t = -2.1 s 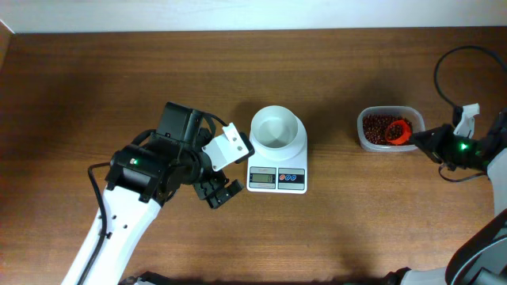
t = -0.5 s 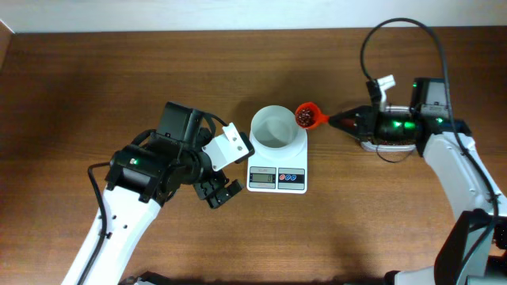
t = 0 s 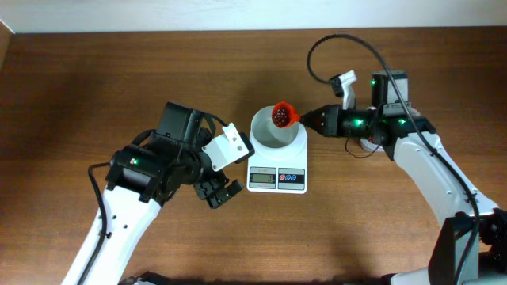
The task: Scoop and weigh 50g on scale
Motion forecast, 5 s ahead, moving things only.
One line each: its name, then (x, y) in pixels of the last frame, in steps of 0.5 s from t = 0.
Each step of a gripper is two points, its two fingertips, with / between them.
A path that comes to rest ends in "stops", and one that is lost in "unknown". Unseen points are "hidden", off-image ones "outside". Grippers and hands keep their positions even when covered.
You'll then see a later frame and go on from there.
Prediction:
red measuring scoop: (287, 116) (288, 114) (286, 114) (284, 115) (281, 116) (280, 117) (278, 117) (282, 110) (327, 84) (331, 155) (330, 164)
robot's right gripper: (302, 119)/(302, 119) (303, 118)/(303, 118) (299, 120)/(299, 120) (299, 121)/(299, 121) (296, 123)/(296, 123) (295, 124)/(295, 123) (293, 122)/(293, 122) (297, 118)/(297, 118) (340, 97)/(340, 97) (347, 160)/(347, 160) (345, 169)/(346, 169)

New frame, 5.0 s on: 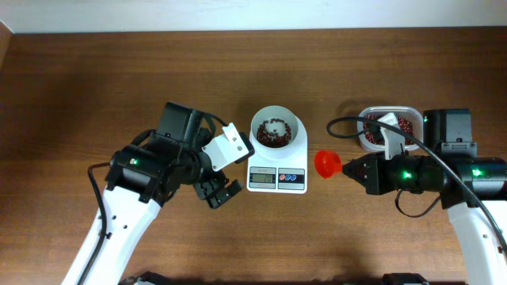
red measuring scoop: (330, 164) (330, 150) (346, 144) (363, 138) (377, 135) (380, 144) hidden hidden hidden hidden (391, 132)
robot's right gripper: (345, 169)/(346, 169) (345, 156)/(346, 156) (362, 137)/(362, 137) (374, 141)/(374, 141) (382, 140)/(382, 141) (397, 138)/(397, 138) (400, 131)/(400, 131) (401, 128)/(402, 128) (395, 133)/(395, 133) (386, 139)/(386, 139) (397, 137)/(397, 137)

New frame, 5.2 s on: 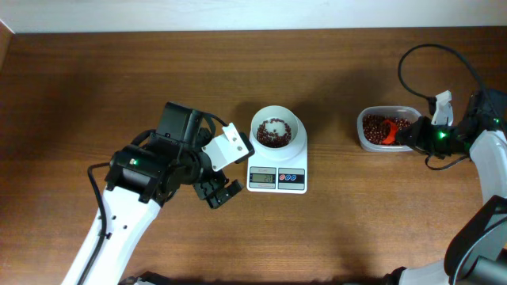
red measuring scoop: (391, 132) (394, 133) (397, 132) (400, 131) (402, 130) (400, 128) (394, 125) (383, 122) (372, 118) (334, 116) (306, 116)
robot's right gripper: (397, 135)/(397, 136) (400, 139)/(400, 139) (414, 135)/(414, 136) (415, 139)/(415, 139) (413, 135)/(413, 135) (413, 135)/(413, 135) (410, 136)/(410, 136) (409, 130)/(409, 130) (386, 125)/(386, 125) (349, 120)/(349, 121) (297, 123)/(297, 123)

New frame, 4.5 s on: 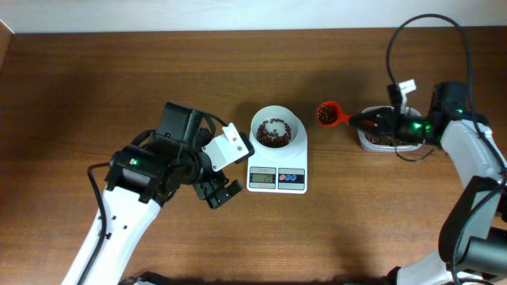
red measuring scoop: (334, 116) (306, 116) (281, 116) (286, 117) (288, 120) (289, 120) (288, 120) (284, 122) (280, 123) stops
robot's right gripper: (349, 120)/(349, 121) (297, 123)/(297, 123) (296, 120)/(296, 120) (301, 121)/(302, 121) (302, 124)/(302, 124) (301, 124)/(301, 124) (299, 124)/(299, 124) stops

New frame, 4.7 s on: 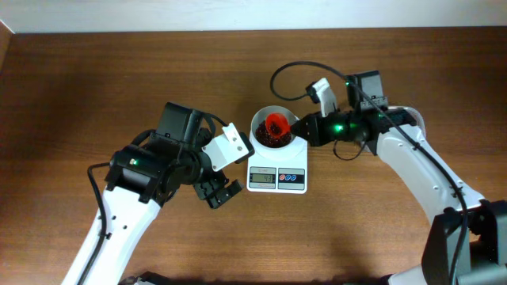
red measuring scoop: (279, 126) (282, 124) (285, 122) (285, 120) (281, 121) (281, 123) (285, 124) (309, 119) (381, 129) (400, 132) (398, 132)
robot's right gripper: (292, 129)/(293, 129) (300, 128)/(300, 127) (299, 125)/(300, 125) (298, 125)/(298, 125) (294, 127)/(294, 127) (293, 129)/(293, 129) (293, 129)/(294, 129) (300, 124)/(300, 124) (405, 128)/(406, 128) (413, 134)/(413, 134) (398, 141)/(398, 141)

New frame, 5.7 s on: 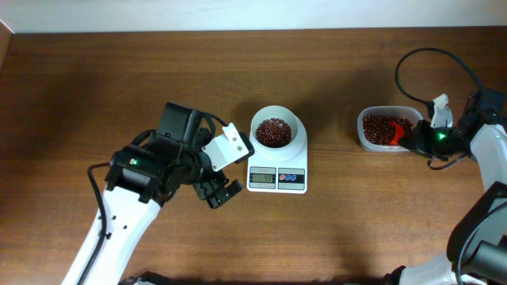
red measuring scoop: (397, 134) (398, 133) (405, 133) (410, 133) (409, 131) (405, 126) (364, 121) (318, 124) (296, 127) (284, 128) (282, 128)
robot's right gripper: (399, 142)/(399, 142) (402, 142)/(402, 142) (406, 142)/(406, 142) (419, 144)/(419, 144) (416, 142)/(416, 142) (415, 136)/(415, 136) (374, 129)/(374, 129) (330, 133)/(330, 133) (315, 136)/(315, 136) (300, 136)/(300, 136) (300, 136)/(300, 136)

